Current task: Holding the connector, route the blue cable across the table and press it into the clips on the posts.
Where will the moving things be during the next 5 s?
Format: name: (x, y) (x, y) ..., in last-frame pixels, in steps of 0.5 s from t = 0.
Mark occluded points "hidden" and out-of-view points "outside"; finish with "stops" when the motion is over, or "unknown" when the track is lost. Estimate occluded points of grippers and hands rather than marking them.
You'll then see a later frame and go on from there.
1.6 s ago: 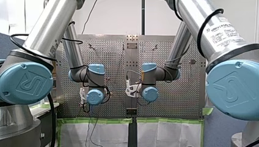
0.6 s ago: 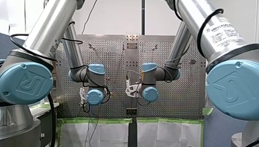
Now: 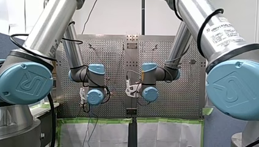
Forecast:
blue cable with connector: (91, 110) (91, 110) (91, 110) (91, 110) (91, 110) (90, 113) (89, 116) (89, 115) (88, 111) (87, 107) (87, 104)
robot's left gripper: (105, 89) (105, 89) (105, 89) (106, 89) (106, 89) (103, 93) (100, 100) (101, 95) (93, 88) (92, 76) (90, 67)
robot's right gripper: (138, 88) (138, 88) (138, 88) (138, 88) (138, 88) (136, 90) (137, 105) (134, 103) (127, 86) (122, 68) (118, 63)

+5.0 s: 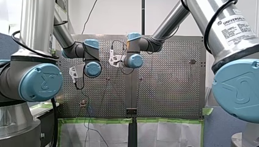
blue cable with connector: (87, 104) (85, 100) (84, 97) (84, 96) (83, 96) (82, 96) (81, 96) (81, 97) (81, 98) (82, 100) (82, 100)
robot's left gripper: (90, 67) (88, 57) (85, 45) (85, 43) (84, 43) (82, 44) (81, 45) (81, 46) (80, 48) (82, 51) (82, 53)
robot's right gripper: (118, 63) (116, 64) (114, 59) (112, 58) (110, 59) (107, 52) (106, 47) (107, 40) (107, 40) (109, 42) (109, 41)

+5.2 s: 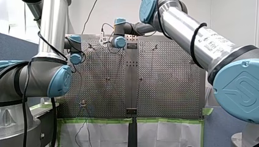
blue cable with connector: (82, 100) (83, 99) (84, 98) (85, 97) (85, 96) (85, 96) (86, 96) (86, 97) (87, 97) (86, 97) (87, 101)
robot's left gripper: (81, 53) (79, 52) (83, 52) (83, 50) (89, 47) (94, 44) (97, 45) (100, 48) (100, 48) (99, 49) (98, 55)
robot's right gripper: (108, 44) (111, 49) (112, 51) (115, 54) (115, 54) (116, 54) (116, 54) (117, 55) (117, 55) (118, 56) (118, 64)

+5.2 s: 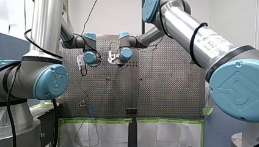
robot's left gripper: (97, 58) (96, 73) (97, 79) (99, 78) (99, 80) (99, 74) (98, 74) (98, 76) (97, 77) (99, 78) (105, 72)
robot's right gripper: (119, 64) (116, 72) (118, 81) (120, 80) (122, 79) (125, 77) (126, 75) stops

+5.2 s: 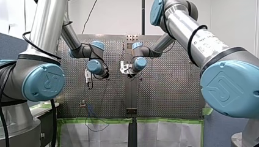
blue cable with connector: (88, 101) (88, 101) (88, 101) (88, 101) (88, 101) (88, 101) (88, 100) (87, 98) (83, 90) (79, 81) (84, 81)
robot's left gripper: (108, 73) (114, 75) (115, 78) (117, 80) (117, 79) (117, 80) (116, 73) (116, 65) (114, 54) (114, 45) (118, 48)
robot's right gripper: (129, 75) (130, 76) (130, 75) (130, 75) (130, 75) (130, 75) (131, 66) (132, 56) (133, 43) (134, 41) (134, 45)

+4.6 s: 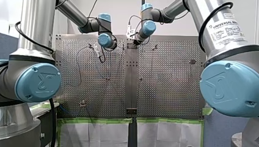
blue cable with connector: (80, 80) (85, 81) (89, 82) (85, 83) (84, 80) (85, 76) (89, 76) (90, 75) (91, 75) (93, 74) (94, 73)
robot's left gripper: (114, 44) (118, 49) (117, 44) (115, 47) (118, 49) (117, 50) (116, 51) (114, 51) (116, 47) (119, 39) (126, 37)
robot's right gripper: (135, 43) (134, 45) (134, 45) (137, 44) (140, 46) (142, 45) (142, 45) (142, 45) (142, 44) (142, 42) (146, 40)

